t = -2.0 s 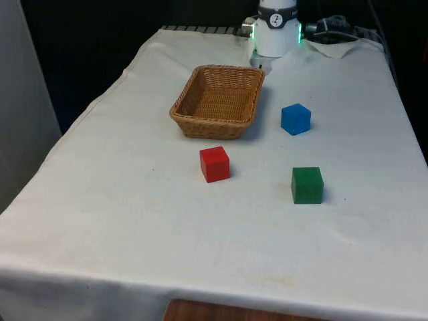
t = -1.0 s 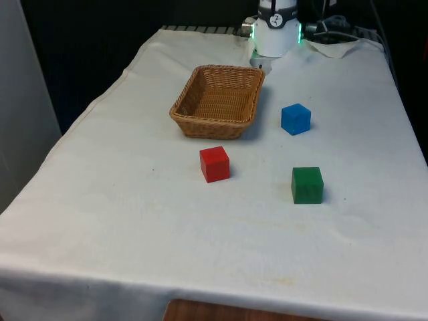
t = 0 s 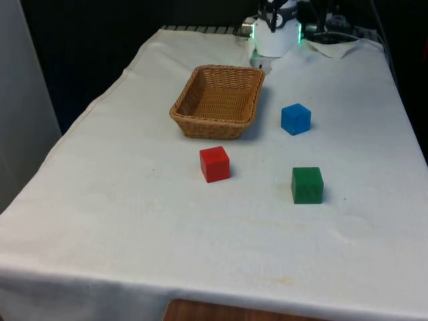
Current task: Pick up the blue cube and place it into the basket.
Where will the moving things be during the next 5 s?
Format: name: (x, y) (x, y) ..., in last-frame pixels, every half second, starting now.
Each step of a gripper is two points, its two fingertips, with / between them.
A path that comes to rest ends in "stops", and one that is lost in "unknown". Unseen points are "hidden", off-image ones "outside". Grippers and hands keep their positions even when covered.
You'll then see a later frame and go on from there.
blue cube: (296, 119) (296, 119) (296, 119) (296, 119) (296, 119) (296, 119) (296, 119) (295, 119) (295, 120) (294, 108) (293, 95)
black robot gripper: (273, 32)/(321, 32) (274, 47)/(320, 45) (276, 62)/(320, 57) (277, 76)/(319, 70) (277, 92)/(316, 85) (276, 108)/(314, 101) (276, 120)/(311, 112) (277, 126)/(309, 118) (282, 129)/(303, 122) (280, 118)/(302, 111) (279, 104)/(301, 98)

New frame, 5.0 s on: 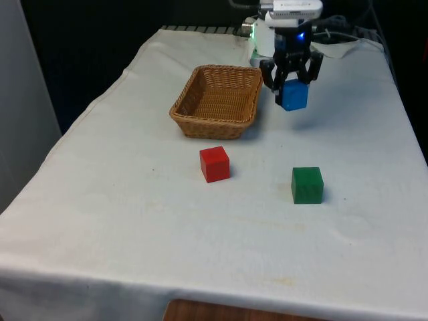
blue cube: (293, 95) (288, 84) (275, 75) (264, 70) (259, 61) (247, 60) (236, 62) (223, 69) (217, 72) (216, 81) (217, 92)
black robot gripper: (279, 104)/(301, 98) (274, 93)/(296, 88) (261, 83)/(283, 78) (250, 78)/(272, 72) (245, 70)/(267, 64) (233, 68)/(255, 63) (223, 71)/(244, 66) (211, 77)/(232, 72) (205, 81)/(226, 76) (204, 90)/(225, 85) (205, 98)/(226, 94)

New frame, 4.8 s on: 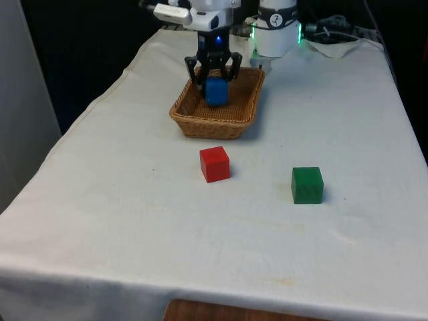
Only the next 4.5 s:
black robot gripper: (204, 98)/(225, 93) (205, 99)/(227, 95) (207, 101)/(228, 96) (207, 102)/(231, 97) (201, 100)/(236, 95) (198, 94)/(234, 90) (195, 82)/(231, 77) (188, 69)/(227, 65) (185, 60)/(225, 55) (185, 55)/(226, 49)

